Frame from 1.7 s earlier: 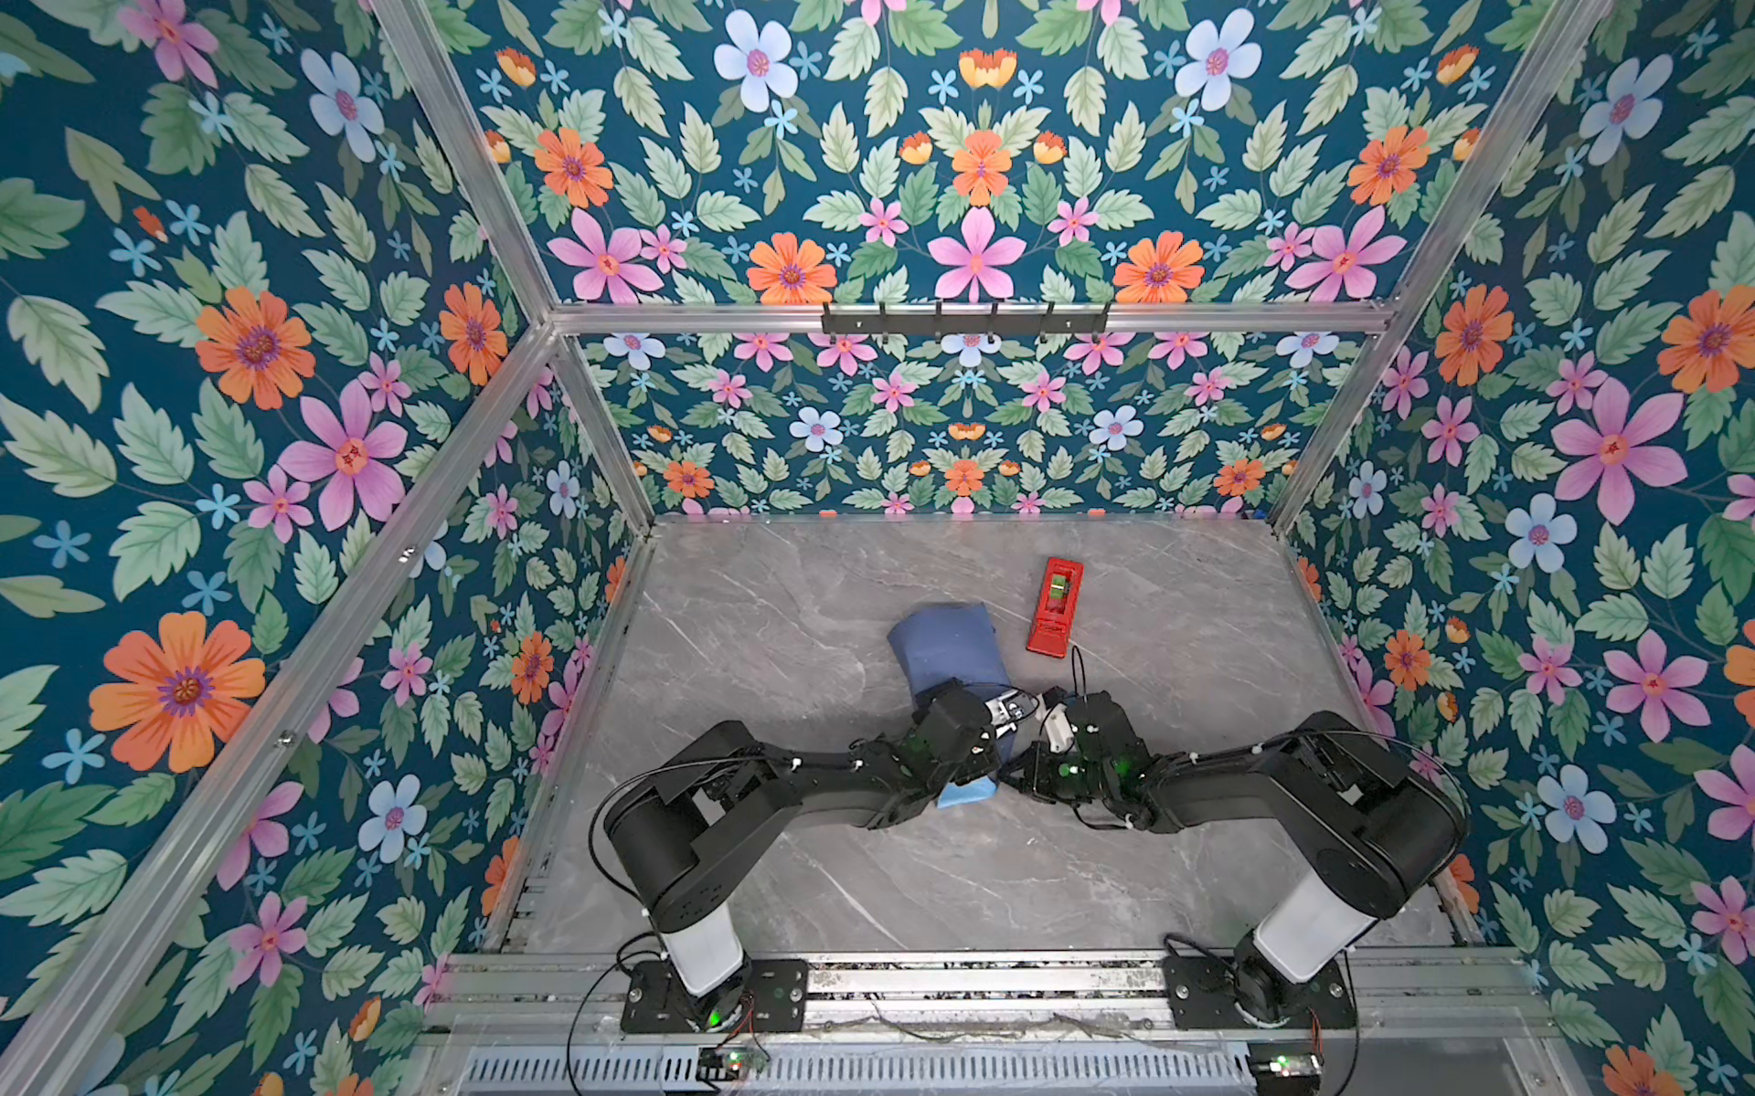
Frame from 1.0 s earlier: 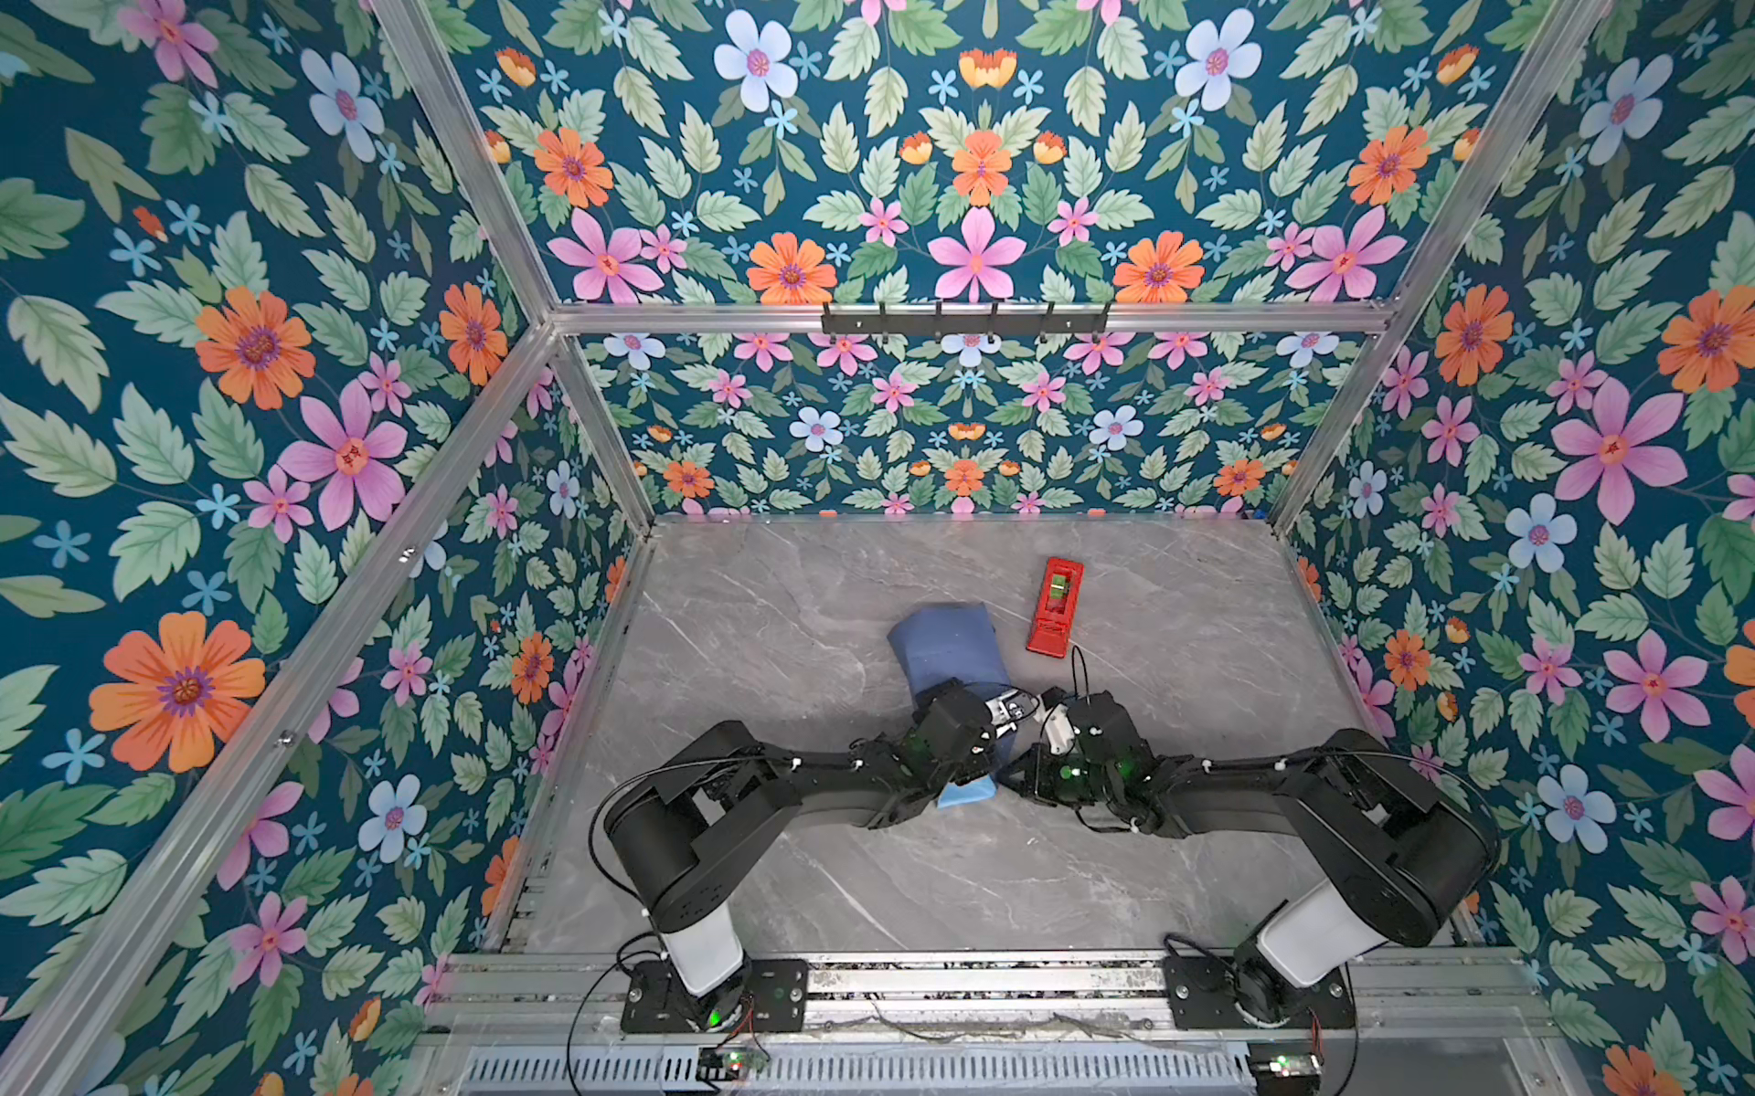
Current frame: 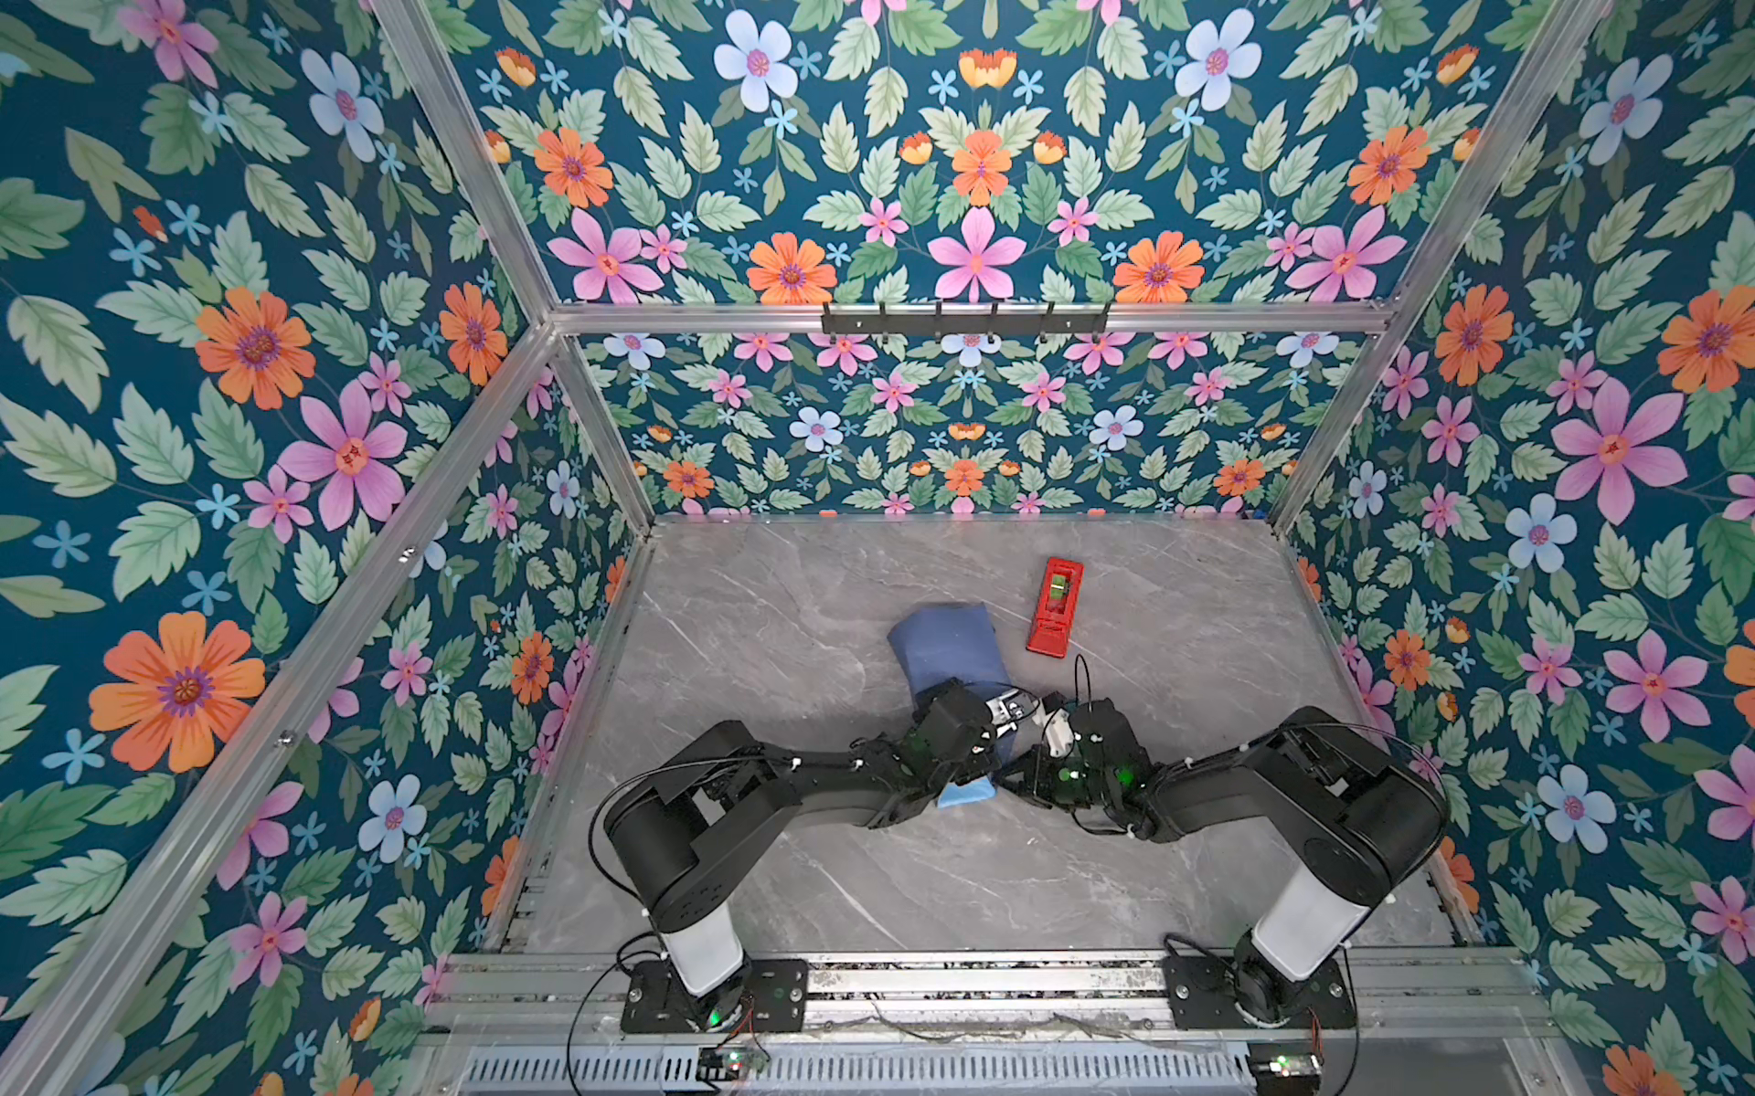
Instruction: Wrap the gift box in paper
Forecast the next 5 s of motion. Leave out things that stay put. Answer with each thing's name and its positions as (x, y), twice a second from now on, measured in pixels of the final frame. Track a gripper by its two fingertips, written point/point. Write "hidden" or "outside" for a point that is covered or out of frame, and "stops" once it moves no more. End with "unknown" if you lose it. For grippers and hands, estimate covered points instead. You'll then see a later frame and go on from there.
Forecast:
gift box in blue wrapping paper: (957, 699) (957, 699) (957, 699) (957, 699) (971, 711) (987, 726) stops
robot's left gripper: (958, 687)/(986, 738) (958, 685)/(987, 737) (962, 683)/(997, 742) (862, 663)/(917, 676) (923, 699)/(957, 695) (911, 696)/(948, 694) (897, 757)/(912, 758) (918, 763)/(929, 765) (928, 769)/(938, 770) (948, 773)/(958, 774) (958, 773)/(968, 774)
robot's right gripper: (995, 779)/(995, 779) (996, 788)/(996, 788) (1058, 729)/(1059, 730) (1007, 663)/(1031, 674) (992, 685)/(1012, 695) (1046, 704)/(1074, 710) (964, 713)/(984, 709) stops

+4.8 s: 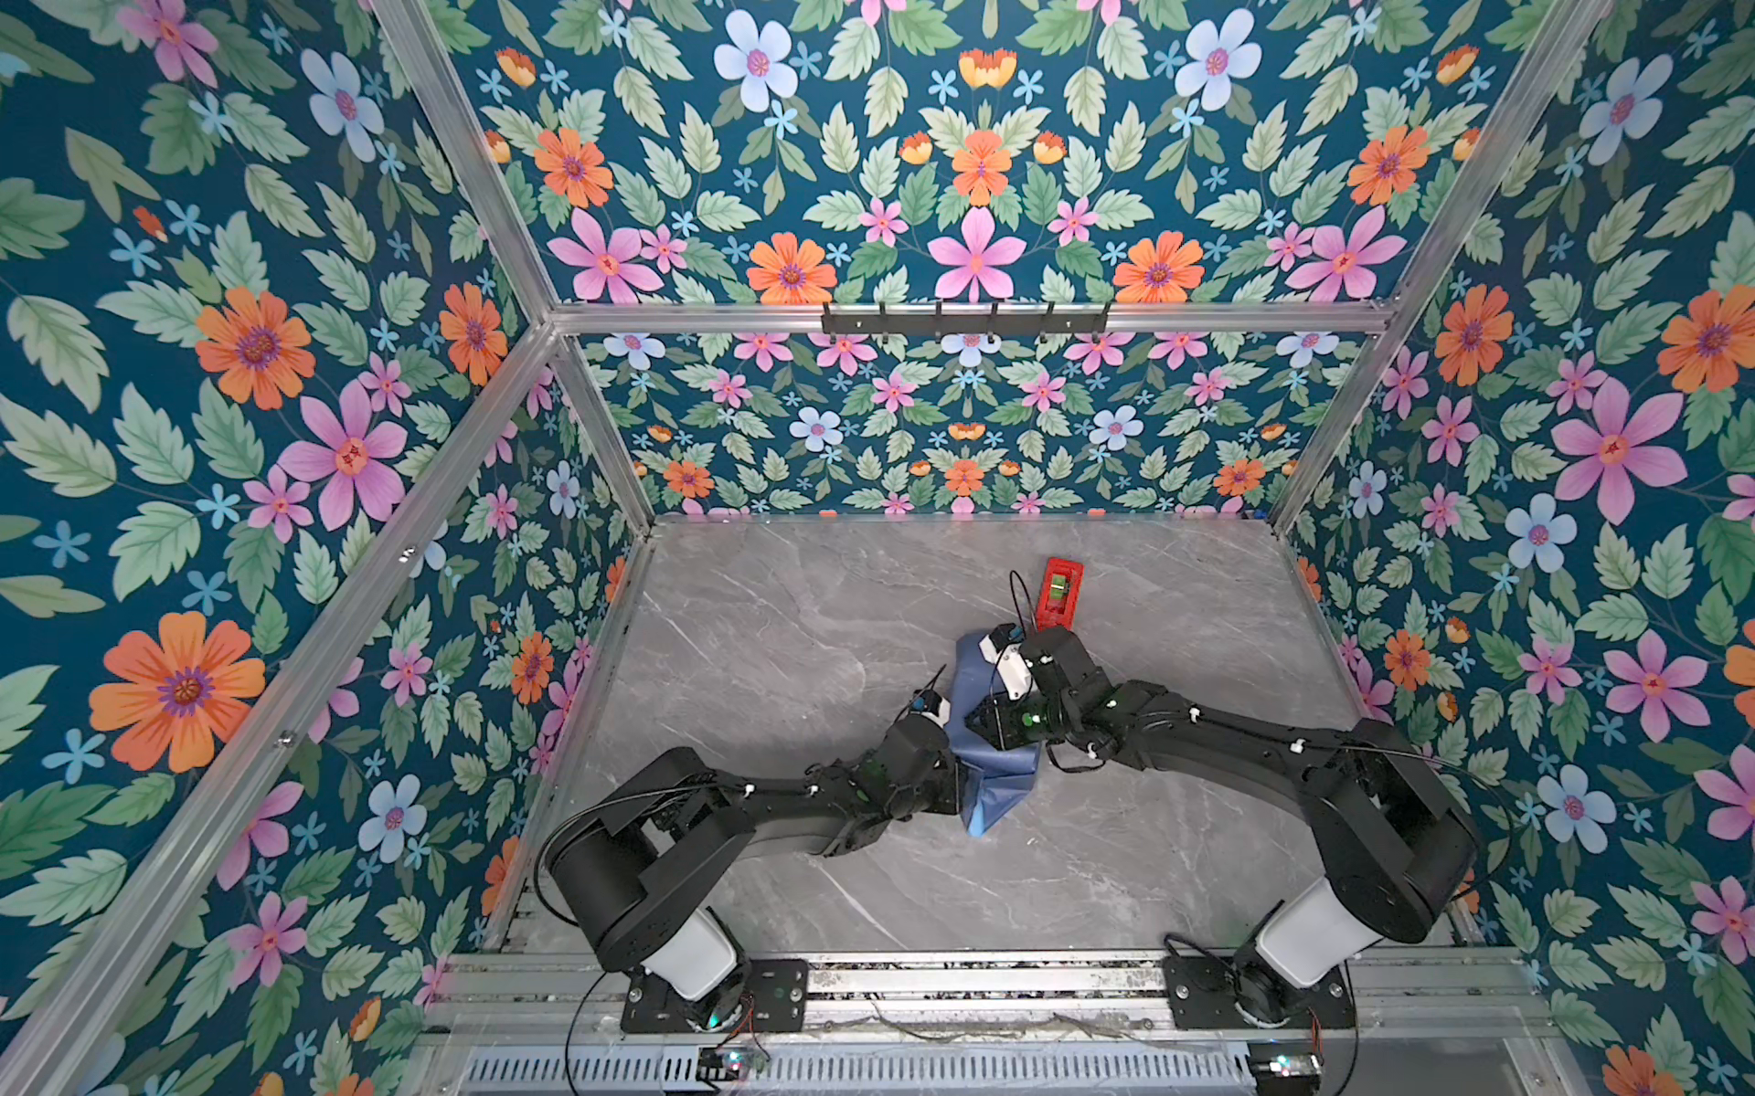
robot's left gripper: (956, 772)/(966, 773) (957, 775)/(970, 777) (969, 775)/(981, 777) (969, 776)/(984, 778) (957, 780)/(968, 782) (955, 787)/(970, 791) (959, 802)/(967, 804) (974, 823)/(980, 826) (969, 799)/(976, 802) (960, 794)/(965, 797) (967, 815)/(973, 819)

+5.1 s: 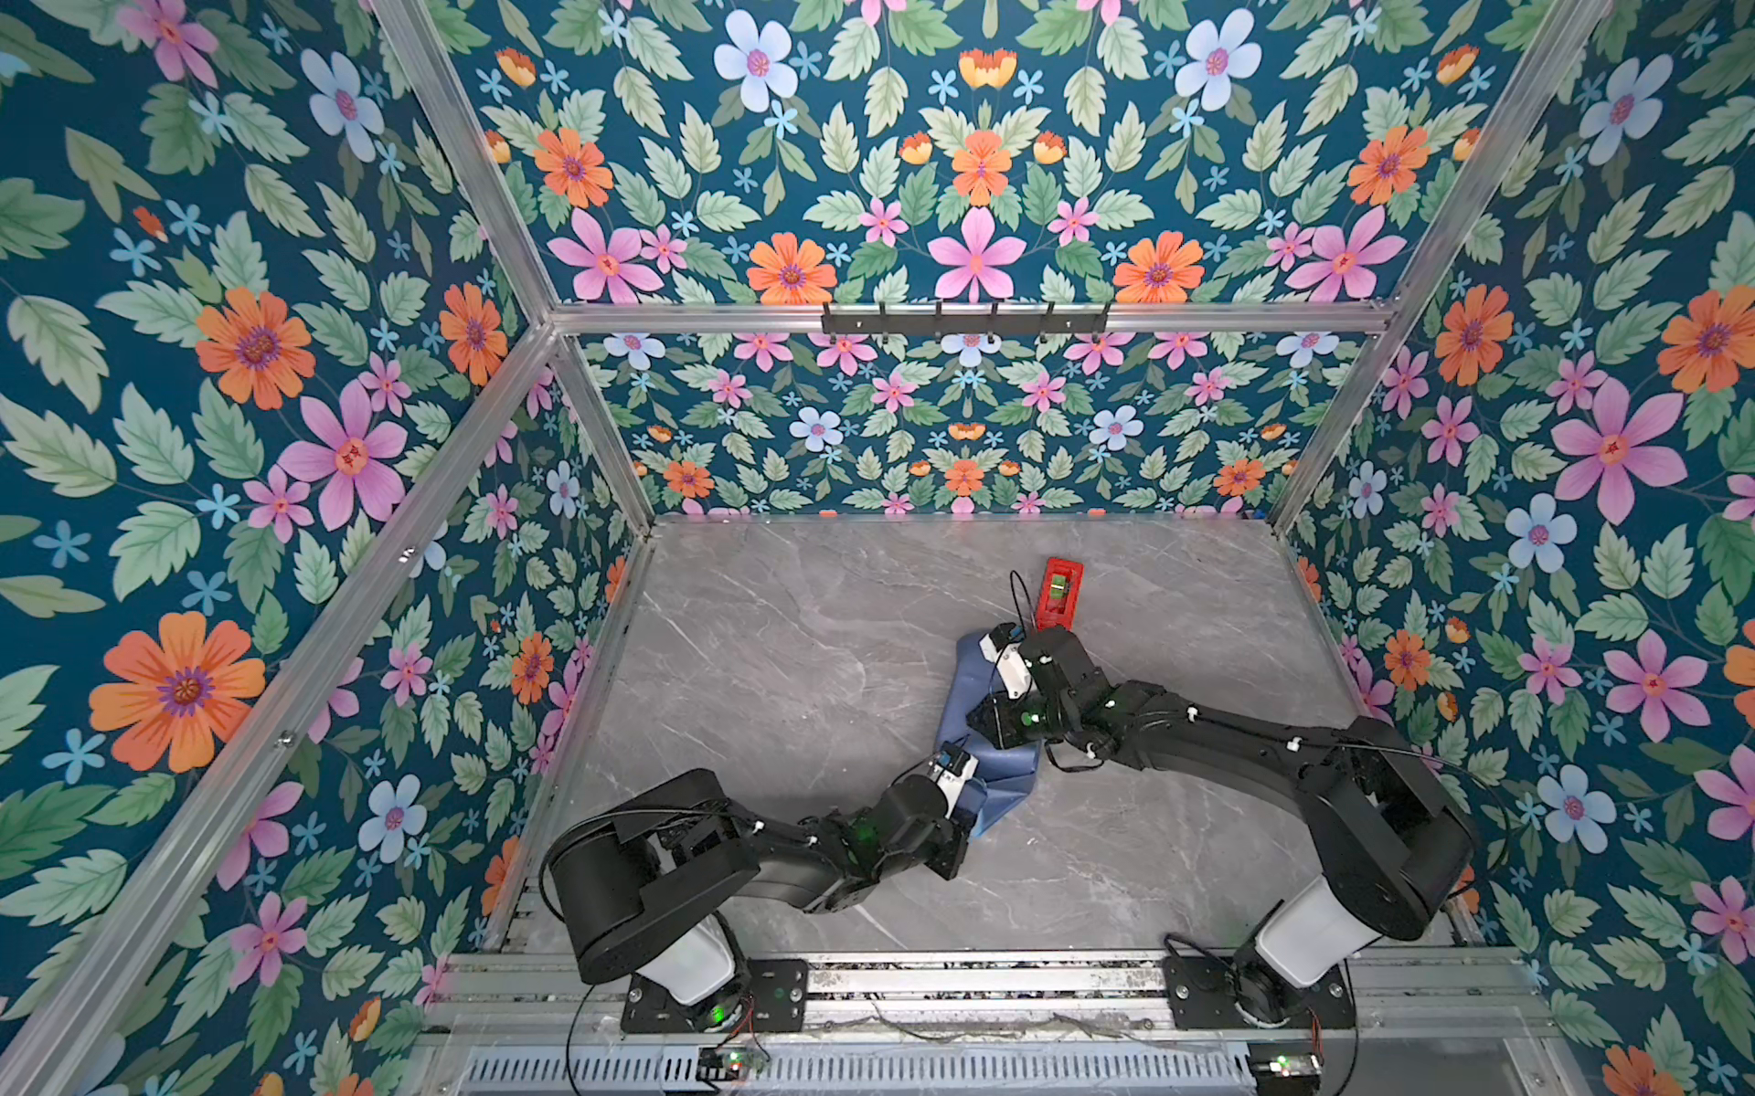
robot's left gripper: (968, 819)/(974, 823) (967, 803)/(989, 817) (914, 716)/(955, 716) (913, 758)/(950, 756) (901, 769)/(935, 783) (937, 801)/(963, 829) (928, 794)/(956, 824) (912, 786)/(943, 816) (904, 784)/(936, 813) (910, 792)/(941, 823) (926, 802)/(953, 838)
robot's right gripper: (970, 724)/(980, 722) (972, 716)/(986, 714) (1029, 710)/(1059, 720) (992, 677)/(1018, 687) (1019, 792)/(1045, 796) (1000, 818)/(1021, 823) (996, 824)/(1016, 827) (993, 826)/(1015, 827) (981, 827)/(1000, 827) stops

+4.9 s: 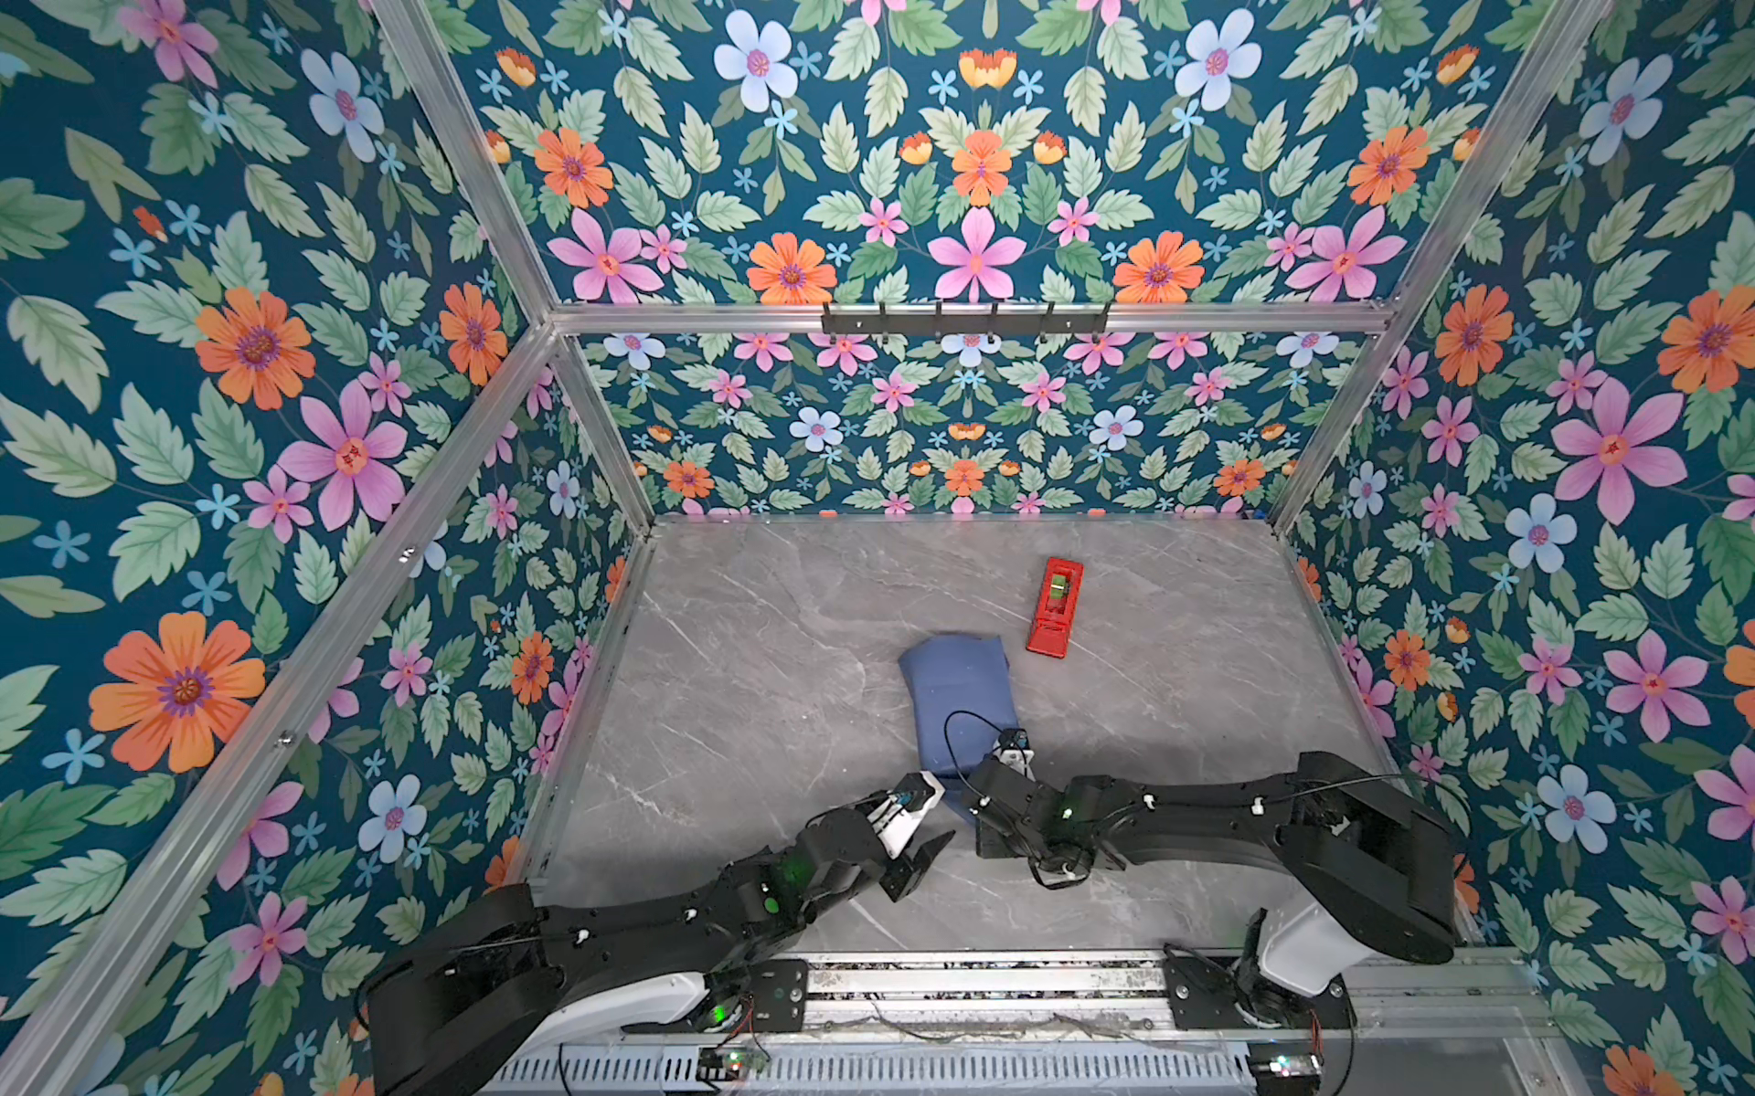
robot's left gripper: (923, 799)/(951, 833) (949, 811)/(968, 853) (970, 812)/(979, 850) (981, 804)/(985, 831) (968, 805)/(972, 830) (976, 807)/(977, 821) (977, 807)/(977, 809) (974, 804)/(974, 805) (971, 794)/(971, 795) (961, 780)/(962, 781) (965, 773)/(965, 774)
robot's right gripper: (993, 825)/(994, 825) (999, 825)/(1001, 825) (999, 825)/(999, 825) (998, 825)/(999, 825) (992, 819)/(992, 820) (993, 819)/(994, 820) (993, 815)/(994, 815) (999, 783)/(1015, 789) (976, 717)/(990, 720) (983, 737)/(990, 738) (985, 737)/(991, 737)

